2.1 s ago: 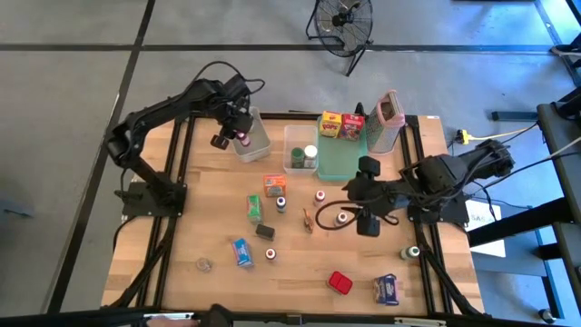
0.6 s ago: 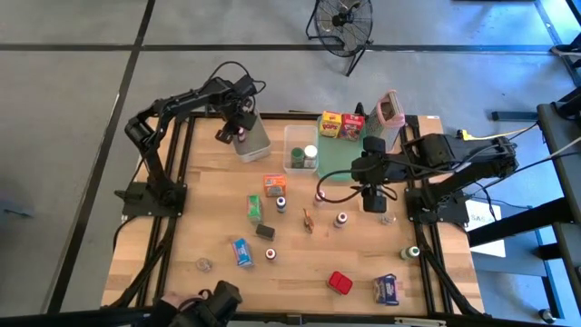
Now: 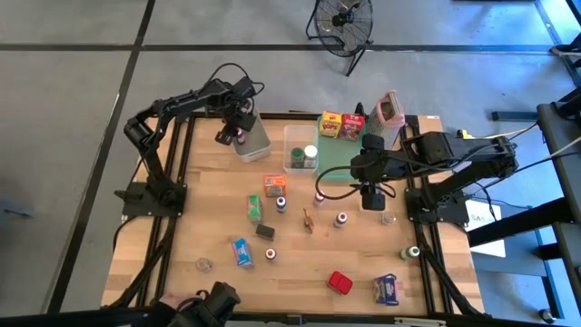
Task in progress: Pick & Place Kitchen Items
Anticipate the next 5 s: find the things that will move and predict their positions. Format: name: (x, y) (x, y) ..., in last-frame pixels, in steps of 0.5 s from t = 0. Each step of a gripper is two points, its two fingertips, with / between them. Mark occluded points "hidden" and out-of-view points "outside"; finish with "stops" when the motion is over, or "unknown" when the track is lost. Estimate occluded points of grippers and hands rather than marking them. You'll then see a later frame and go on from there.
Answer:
robot's left gripper: (240, 131)/(237, 137) (240, 128)/(237, 135) (240, 128)/(237, 134) (240, 127)/(237, 134) (238, 125)/(235, 132) (238, 119)/(234, 126) (246, 127)/(241, 136) (242, 145)/(236, 154) (242, 147)/(236, 154) (248, 146)/(243, 153) (251, 147)/(247, 153)
robot's right gripper: (350, 185)/(351, 168) (350, 186)/(350, 168) (350, 187)/(350, 170) (351, 187)/(351, 170) (351, 187)/(351, 170) (349, 187)/(349, 170) (345, 186)/(345, 169) (337, 186)/(338, 169) (331, 192)/(332, 175) (335, 196)/(335, 179) (348, 220)/(349, 206)

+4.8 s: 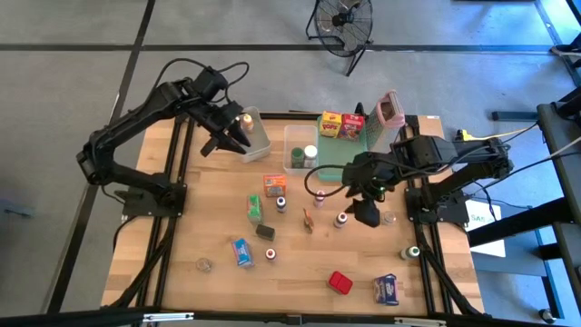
robot's left gripper: (250, 147)/(246, 153) (254, 148)/(250, 155) (257, 147)/(253, 160) (264, 158)/(259, 172) (264, 165)/(259, 178) (266, 165)/(264, 180) (269, 164)/(269, 180) (269, 161)/(269, 181) (270, 169)/(269, 190) stops
robot's right gripper: (346, 214)/(347, 199) (347, 218)/(348, 204) (346, 216)/(348, 202) (344, 212)/(346, 197) (344, 216)/(345, 201) (353, 225)/(351, 209) (358, 228)/(353, 211) (355, 222)/(351, 205) stops

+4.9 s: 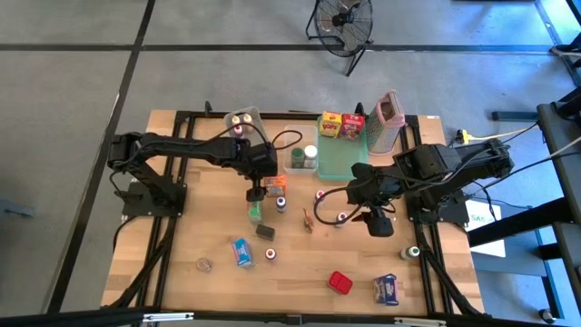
orange box: (275, 185) (275, 185) (275, 185) (275, 185) (274, 183) (277, 166) (305, 160) stops
robot's left gripper: (268, 171)/(268, 192) (270, 173)/(269, 189) (269, 175)/(269, 187) (269, 177)/(269, 186) (268, 173)/(268, 182) (269, 158)/(269, 167) (294, 151)/(294, 162) (303, 150)/(302, 162) stops
robot's right gripper: (352, 221)/(348, 204) (350, 221)/(346, 205) (349, 222)/(345, 205) (349, 223)/(345, 204) (348, 224)/(343, 200) (345, 208)/(343, 183) (333, 176)/(339, 150) (326, 165)/(332, 140) (313, 164)/(317, 138) (303, 171)/(305, 145) (305, 172)/(306, 146)

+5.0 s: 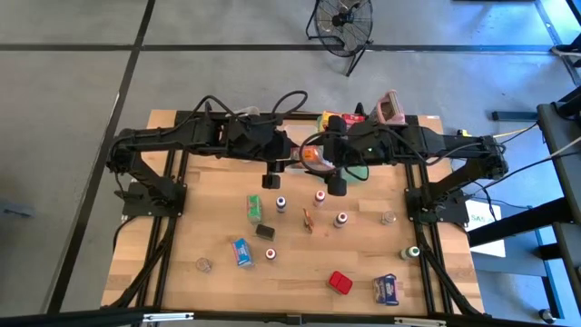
orange box: (306, 157) (306, 157) (306, 158) (306, 158) (312, 159) (336, 156) (382, 147) (386, 155) (360, 153) (353, 150) (346, 147)
robot's left gripper: (300, 149)/(299, 161) (300, 149)/(299, 161) (300, 150)/(299, 162) (300, 150)/(299, 163) (300, 148)/(299, 163) (294, 145)/(294, 161) (283, 150)/(283, 166) stops
robot's right gripper: (305, 172)/(306, 146) (305, 172)/(306, 146) (305, 168)/(306, 149) (305, 163)/(306, 153) (309, 163)/(310, 153) (333, 158)/(335, 149) (381, 142)/(384, 133) (387, 152)/(389, 144) (363, 150)/(367, 144) (352, 144)/(357, 139) (346, 142)/(350, 137)

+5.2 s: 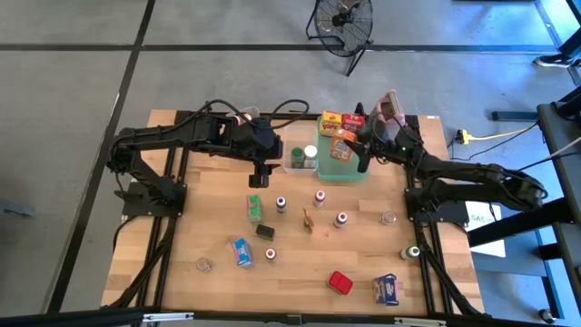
orange box: (343, 145) (339, 147) (334, 145) (329, 144) stops
red box: (351, 126) (351, 126) (348, 125) (342, 123) stops
robot's right gripper: (344, 140)/(347, 134) (339, 142)/(342, 136) (335, 138)/(337, 133) (327, 139)/(328, 133) (327, 139)/(329, 133) (326, 139)/(329, 130) (327, 140)/(327, 130) (335, 139)/(332, 128) (373, 162)/(363, 148) (416, 184)/(401, 170) (461, 188)/(444, 170)

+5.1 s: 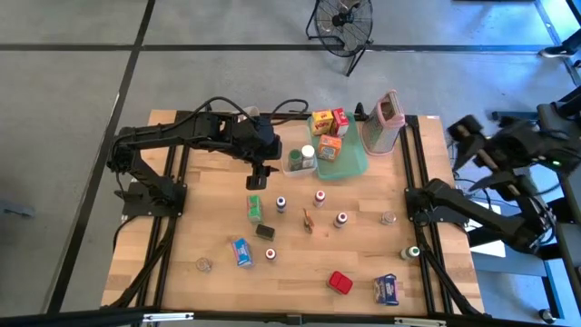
robot's left gripper: (279, 156)/(278, 170) (277, 160)/(277, 174) (276, 163)/(275, 177) (273, 164)/(272, 178) stops
robot's right gripper: (469, 187)/(453, 168) (503, 177)/(510, 149) (495, 125)/(508, 93) (495, 97)/(503, 65) (492, 108)/(486, 79) (491, 120)/(475, 96) (481, 137)/(456, 120) (418, 165)/(393, 150) (376, 184)/(371, 167) (370, 200)/(370, 184) (371, 207)/(375, 193)

